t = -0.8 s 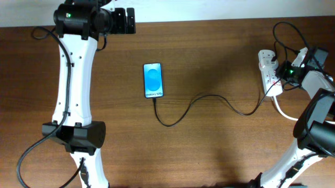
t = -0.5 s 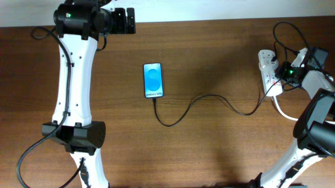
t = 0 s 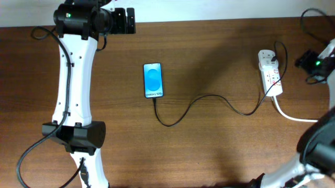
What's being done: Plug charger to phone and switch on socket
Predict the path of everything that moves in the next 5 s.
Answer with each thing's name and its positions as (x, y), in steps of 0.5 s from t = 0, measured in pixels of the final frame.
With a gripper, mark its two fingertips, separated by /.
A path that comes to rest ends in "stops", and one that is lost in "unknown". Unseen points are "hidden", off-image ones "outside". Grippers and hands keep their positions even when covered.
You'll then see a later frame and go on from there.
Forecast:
robot's left gripper: (104, 23)/(133, 22) (104, 23)/(133, 22) (104, 23)/(133, 22) (104, 23)/(133, 22) (104, 23)/(133, 22) (104, 23)/(133, 22) (97, 31)/(128, 30) (84, 87)/(116, 91) (89, 116)/(118, 121) stops
robot's right gripper: (299, 58)/(314, 69) (255, 61)/(282, 60) (243, 60)/(274, 55) (239, 105)/(270, 100) (234, 111)/(263, 107) (231, 115)/(258, 111) stops

